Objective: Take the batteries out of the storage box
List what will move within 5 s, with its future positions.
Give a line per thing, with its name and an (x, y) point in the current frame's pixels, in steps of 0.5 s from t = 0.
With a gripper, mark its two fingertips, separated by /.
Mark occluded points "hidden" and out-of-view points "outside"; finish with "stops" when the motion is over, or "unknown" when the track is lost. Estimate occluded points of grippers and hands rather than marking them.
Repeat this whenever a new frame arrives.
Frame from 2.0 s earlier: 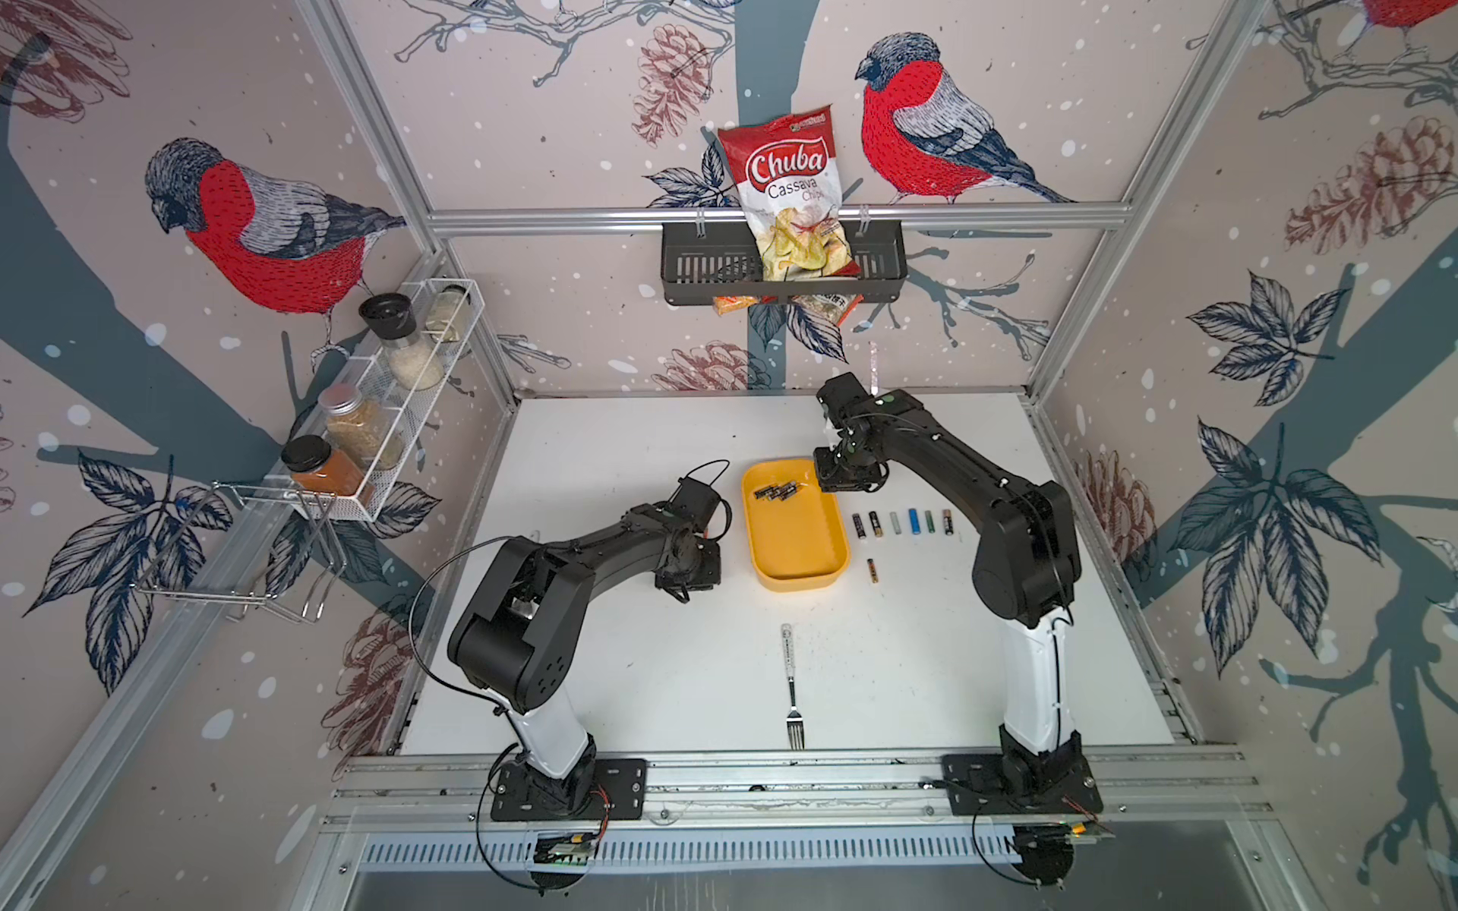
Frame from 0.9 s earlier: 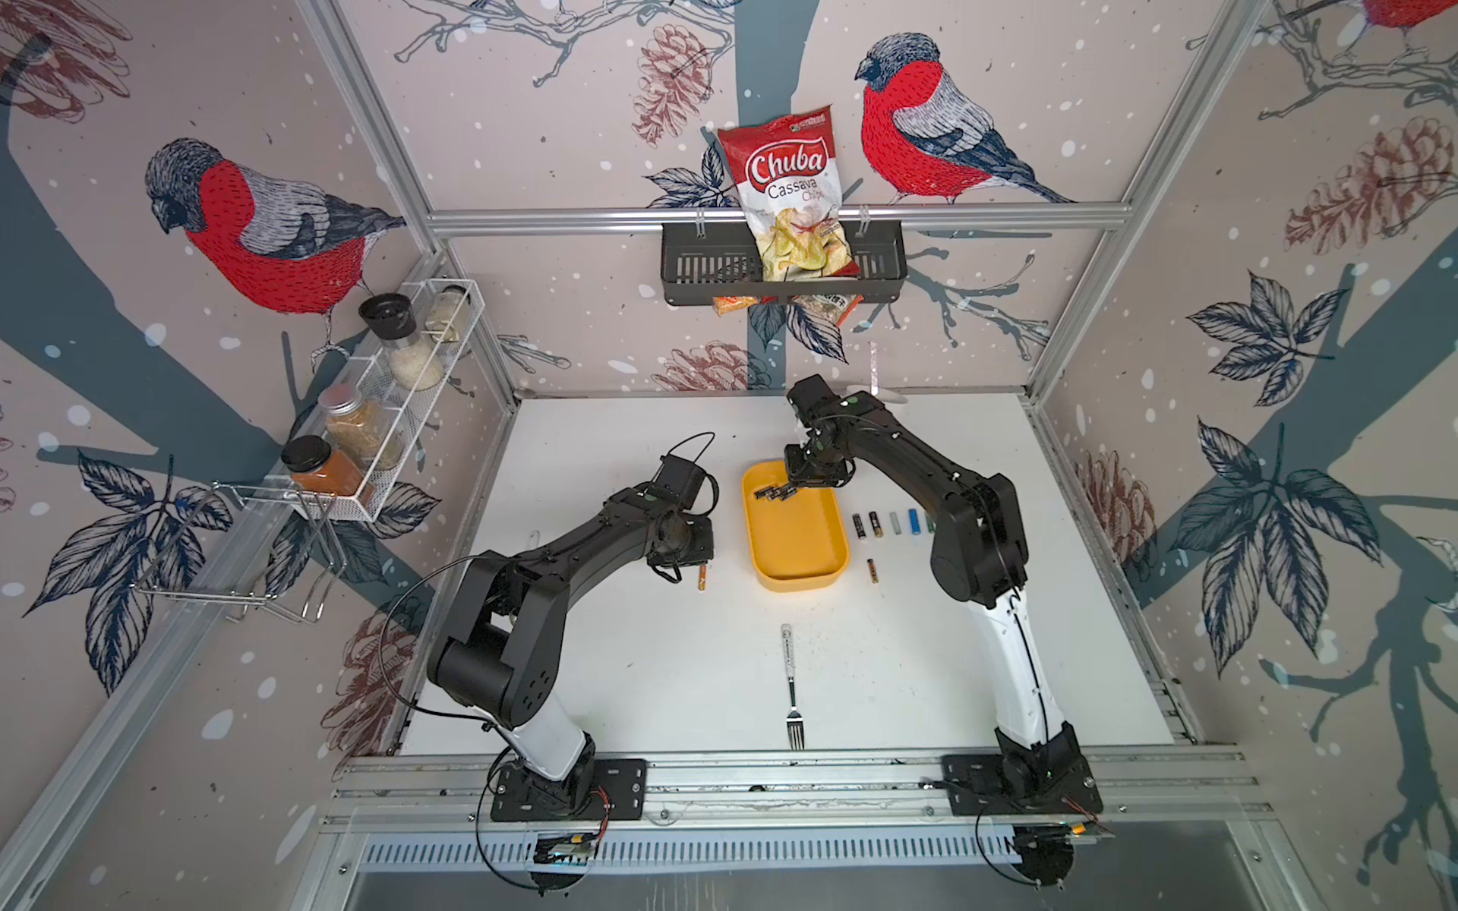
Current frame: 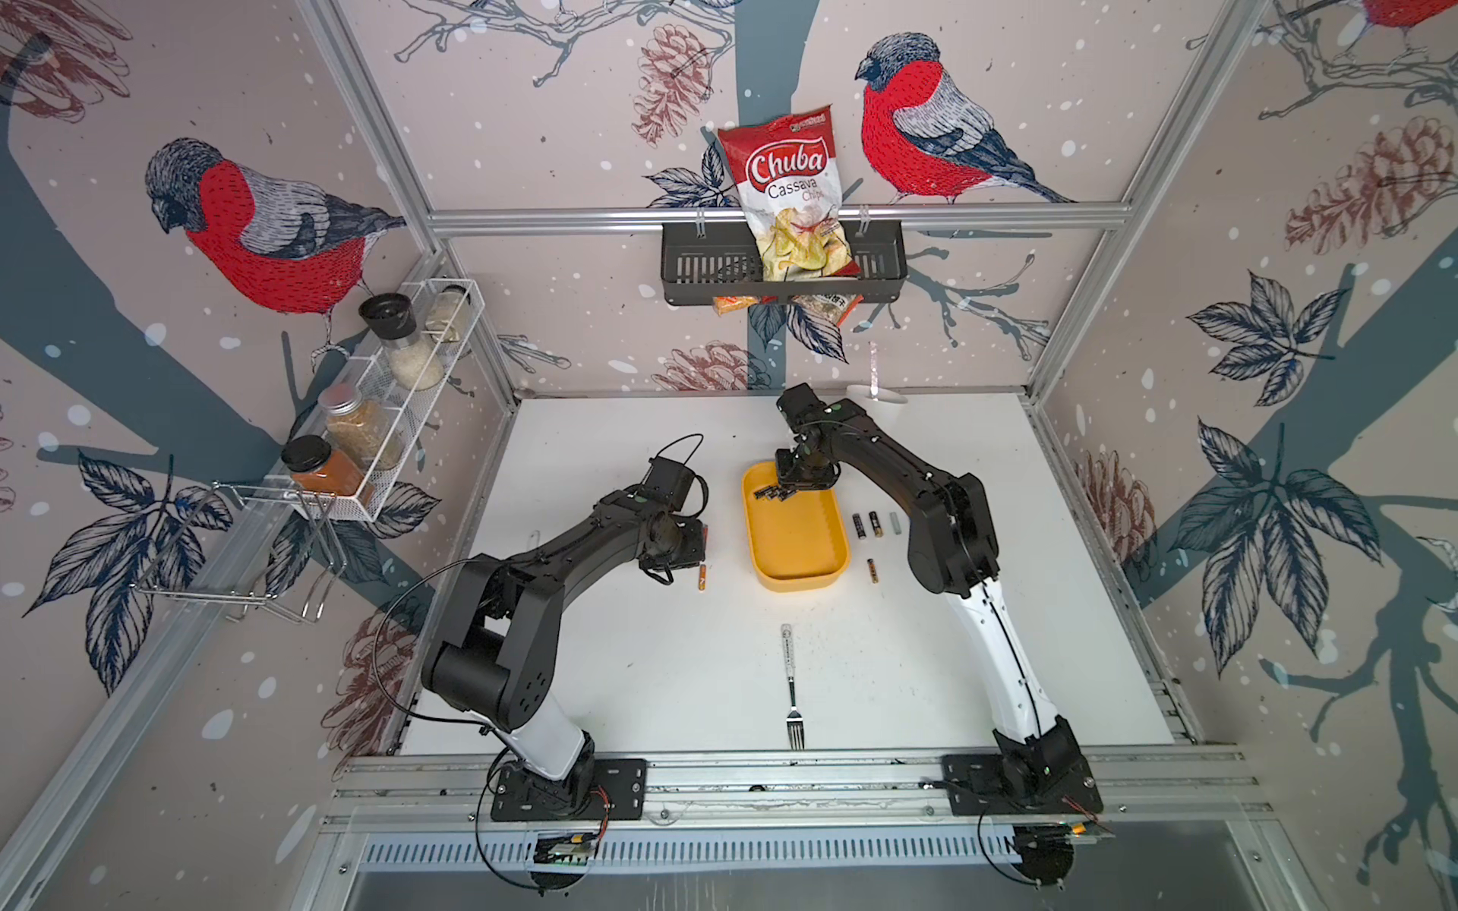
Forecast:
black and copper battery: (791, 490) (791, 493) (792, 496) (800, 496) (814, 503) (843, 526) (871, 549) (891, 567) stops
robot's right gripper: (781, 488)/(798, 488) (782, 498)/(797, 497) (790, 501)/(799, 501) (795, 501)/(804, 500) (801, 491)/(810, 490) (832, 497)/(841, 496) (883, 544)/(893, 545) (888, 566)/(897, 566) stops

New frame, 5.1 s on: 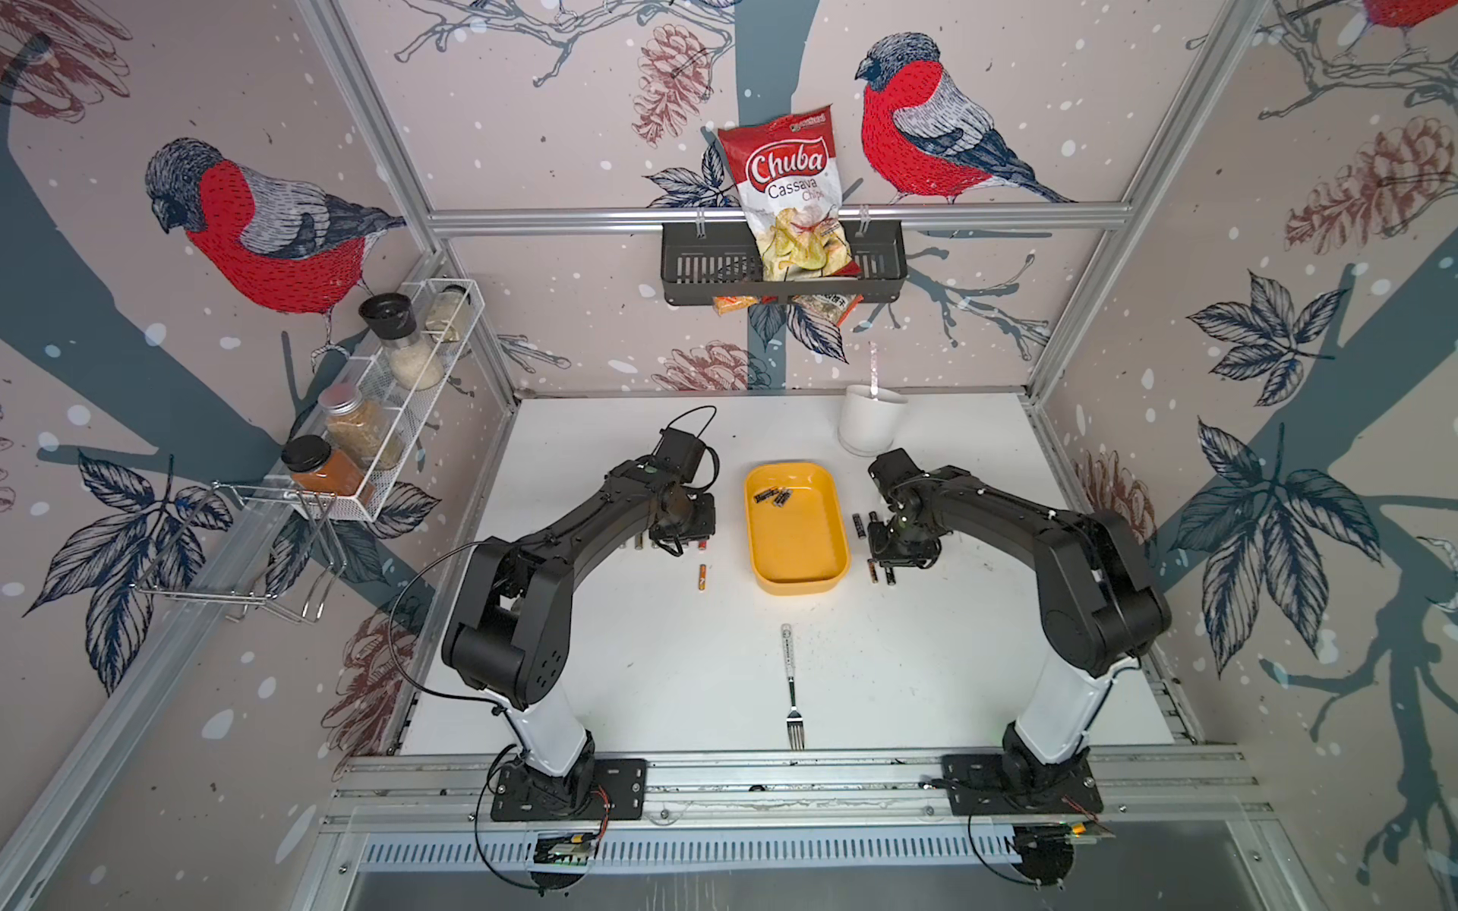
black battery: (761, 494) (761, 494) (761, 494) (761, 494) hidden hidden hidden hidden (765, 503) (750, 517) (738, 526)
dark green battery: (772, 494) hidden hidden hidden hidden hidden hidden hidden (813, 510) stops
robot's left gripper: (692, 530)/(707, 529) (727, 487)/(743, 488) (769, 481)/(783, 483) (762, 483)/(775, 488) (759, 488)/(772, 494) (760, 492)/(771, 497) (763, 502)/(775, 506) (768, 502)/(775, 505) (771, 499)/(779, 501) (764, 509)/(772, 511) (740, 516)/(748, 517)
robot's right gripper: (881, 563)/(897, 563) (879, 528)/(895, 528) (881, 509)/(897, 509) (888, 511)/(904, 512) (890, 513)/(906, 514) (895, 517)/(911, 518) (895, 517)/(911, 519) (895, 517)/(911, 518) (892, 512)/(907, 513) (876, 508)/(891, 508) (856, 499)/(871, 499)

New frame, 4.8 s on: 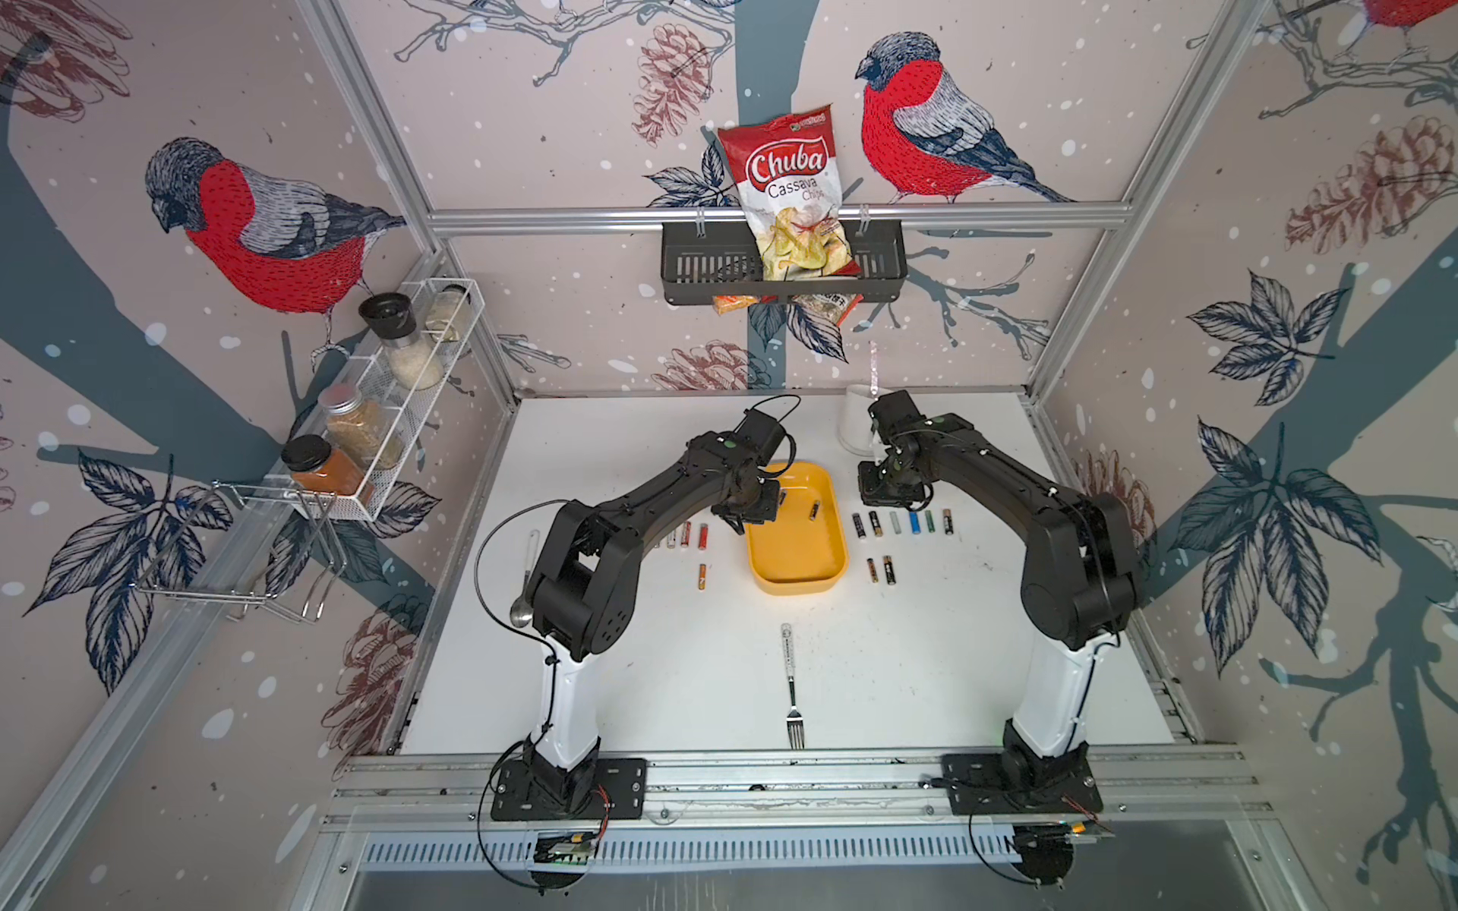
black battery: (738, 526) hidden hidden hidden hidden hidden hidden (686, 578) stops
robot's left gripper: (751, 514)/(760, 515) (713, 529)/(721, 529) (682, 569)/(690, 569) (681, 578)/(689, 578) (683, 581)/(691, 580) (681, 586)/(691, 585) (679, 585)/(693, 584) (677, 574)/(692, 573) (671, 566)/(686, 564) stops
robot's right gripper: (864, 501)/(879, 502) (849, 495)/(864, 495) (842, 495)/(857, 495) (843, 496)/(858, 496) (843, 497)/(858, 497) (843, 498)/(859, 497) (843, 498)/(859, 497) (833, 490)/(848, 490) (790, 482)/(805, 481) (775, 497)/(790, 496) (777, 505)/(789, 504)

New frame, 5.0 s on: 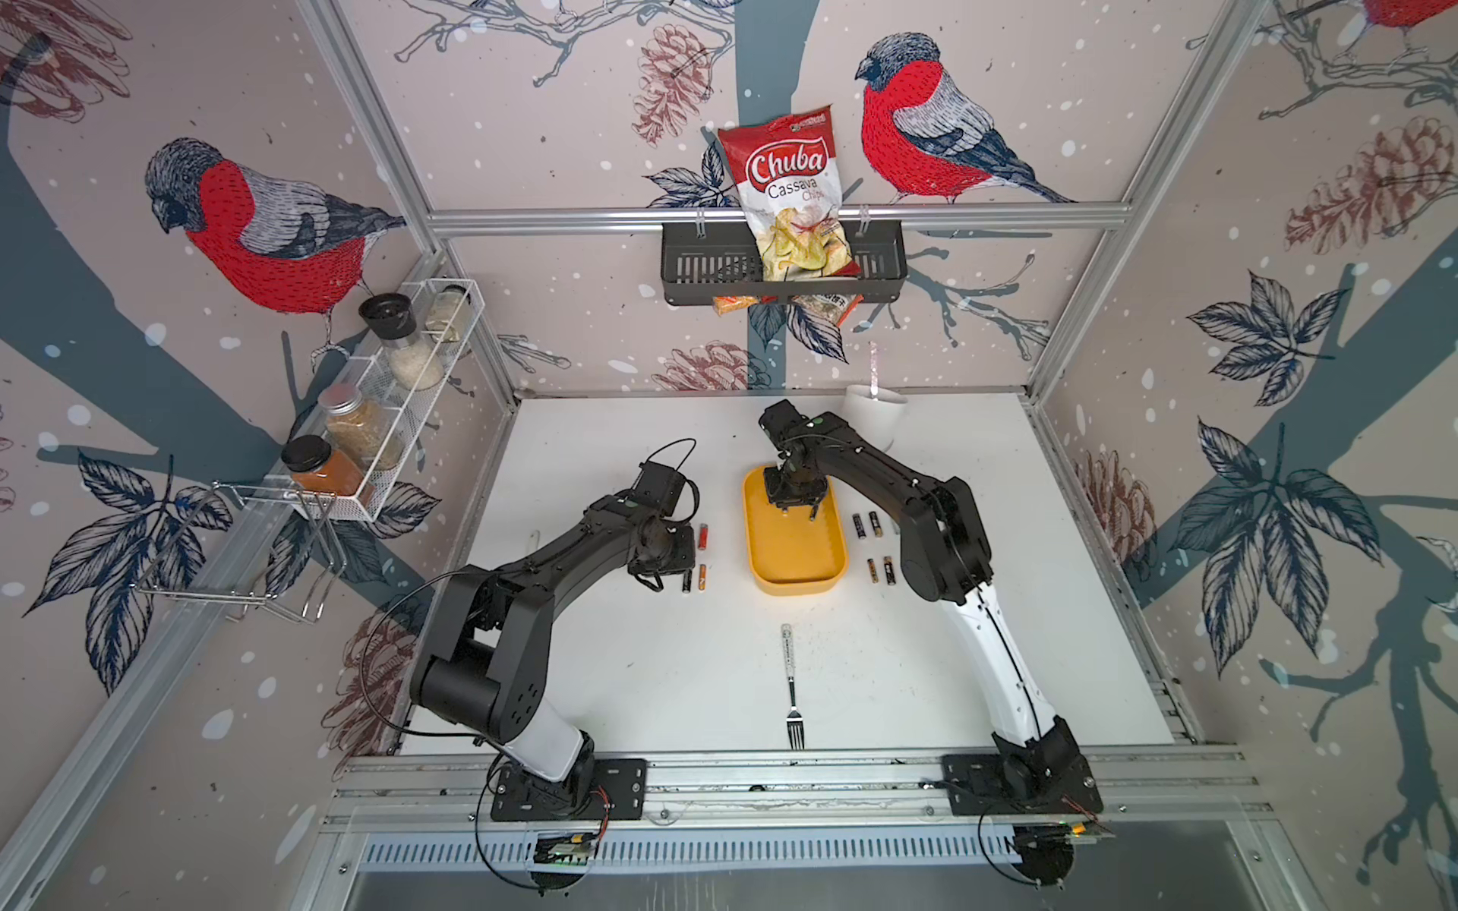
dark blue battery: (781, 501) (784, 501) (789, 497) hidden hidden hidden (904, 566) stops
robot's left gripper: (670, 564)/(685, 562) (670, 563)/(685, 562) (673, 552)/(688, 550) (677, 545)/(692, 544) (680, 543)/(695, 541) (681, 541)/(695, 539) (681, 542)/(696, 540) (683, 539)/(699, 537) (694, 516)/(710, 515) (752, 488)/(767, 489) (794, 494)/(809, 497)
robot's right gripper: (777, 505)/(789, 504) (781, 505)/(788, 504) (784, 493)/(791, 493) (820, 497)/(827, 496) (888, 541)/(896, 541) (900, 563)/(907, 563) (902, 568)/(909, 568) (901, 570)/(911, 570) (901, 559)/(913, 559) (894, 536)/(908, 537) (897, 524)/(910, 525)

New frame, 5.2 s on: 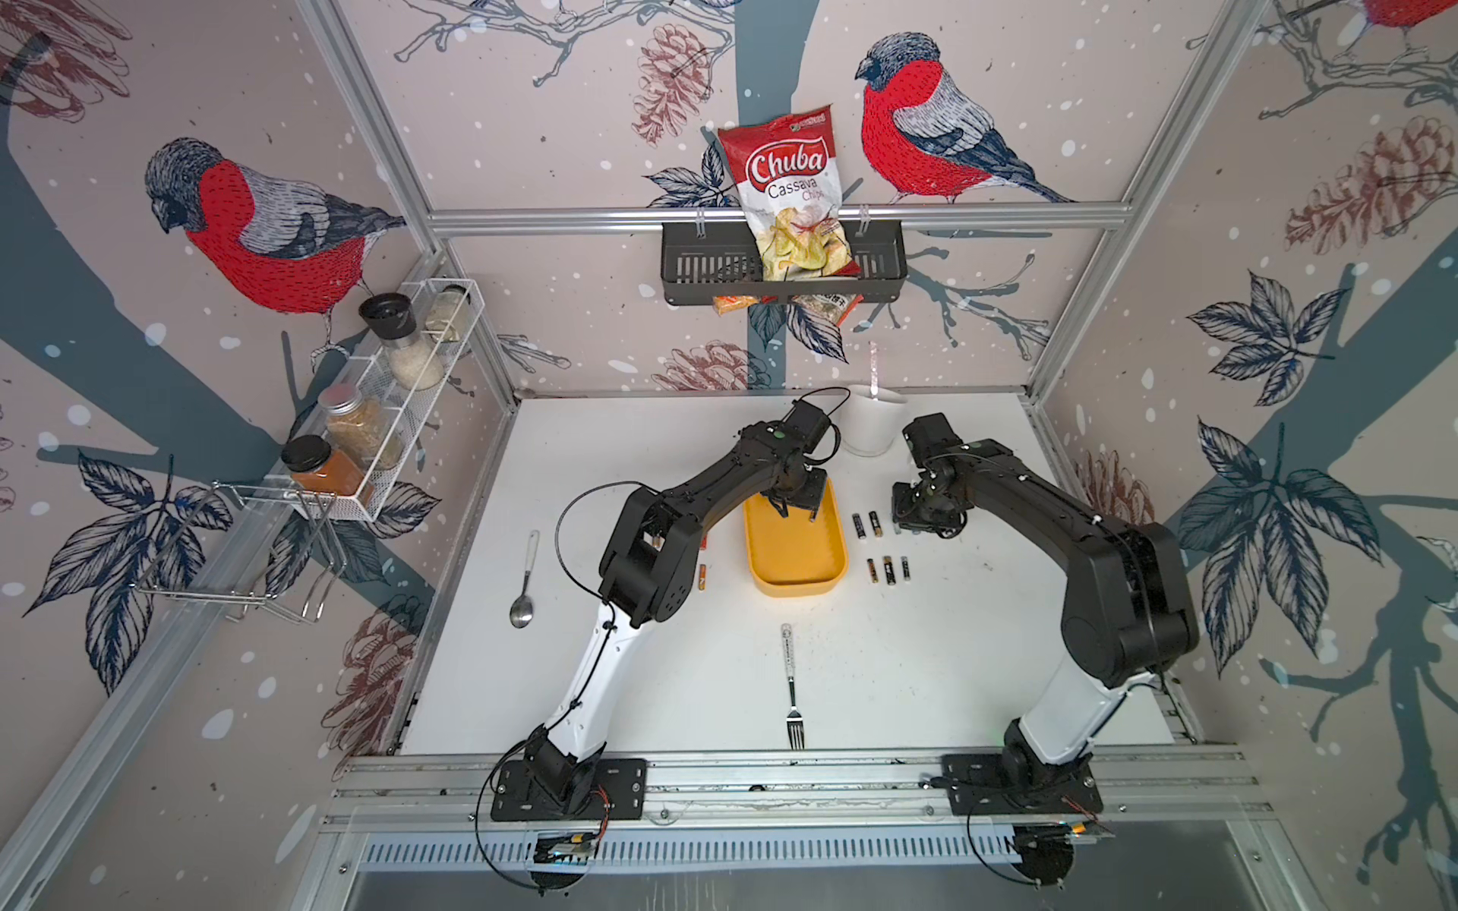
robot's left gripper: (798, 497)/(812, 500) (804, 502)/(818, 505) (803, 508)/(817, 511) (800, 509)/(810, 511) (800, 510)/(806, 512) (798, 509)/(804, 510) (773, 500)/(780, 500) (708, 509)/(715, 509) (671, 557)/(678, 556) (667, 574)/(674, 573) (667, 577)/(675, 576)
robot's right gripper: (901, 523)/(914, 525) (907, 526)/(921, 528) (908, 529)/(922, 531) (909, 530)/(923, 532) (909, 531)/(923, 533) (910, 530)/(923, 532) (896, 522)/(909, 523) (880, 514)/(893, 515) (872, 518)/(885, 519) stops

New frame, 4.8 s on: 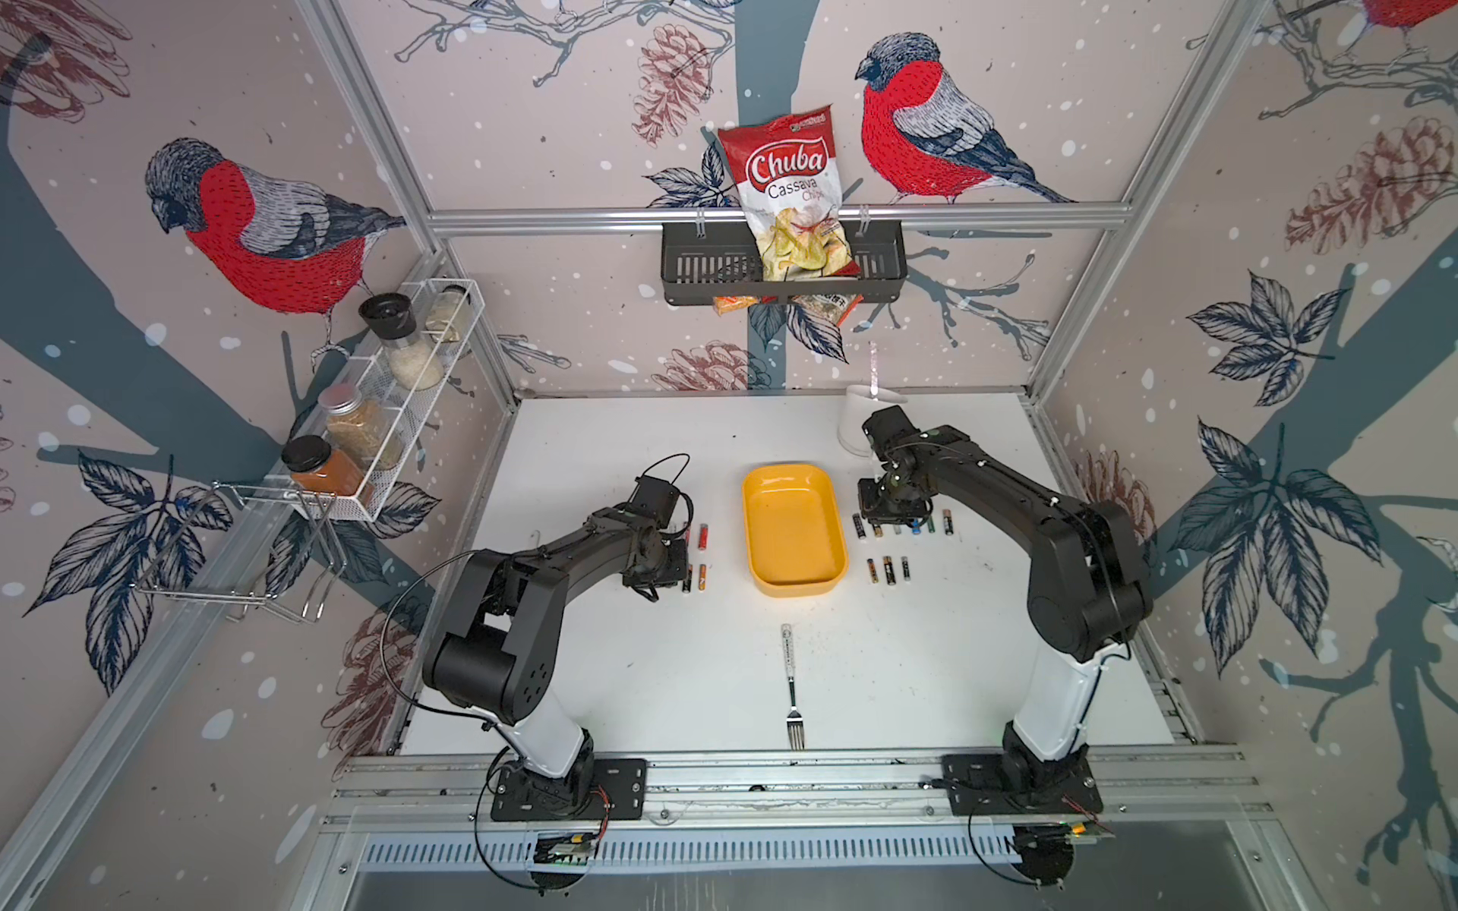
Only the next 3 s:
robot's left gripper: (667, 577)/(674, 576) (666, 576)/(677, 574) (652, 544)/(684, 539) (568, 526)/(625, 515) (548, 536)/(606, 523) (549, 524)/(605, 512) (549, 524)/(604, 511)
robot's right gripper: (869, 520)/(882, 520) (870, 518)/(883, 518) (863, 509)/(891, 510) (945, 483)/(1006, 500) (996, 507)/(1054, 533) (987, 516)/(1045, 538) (987, 502)/(1045, 523)

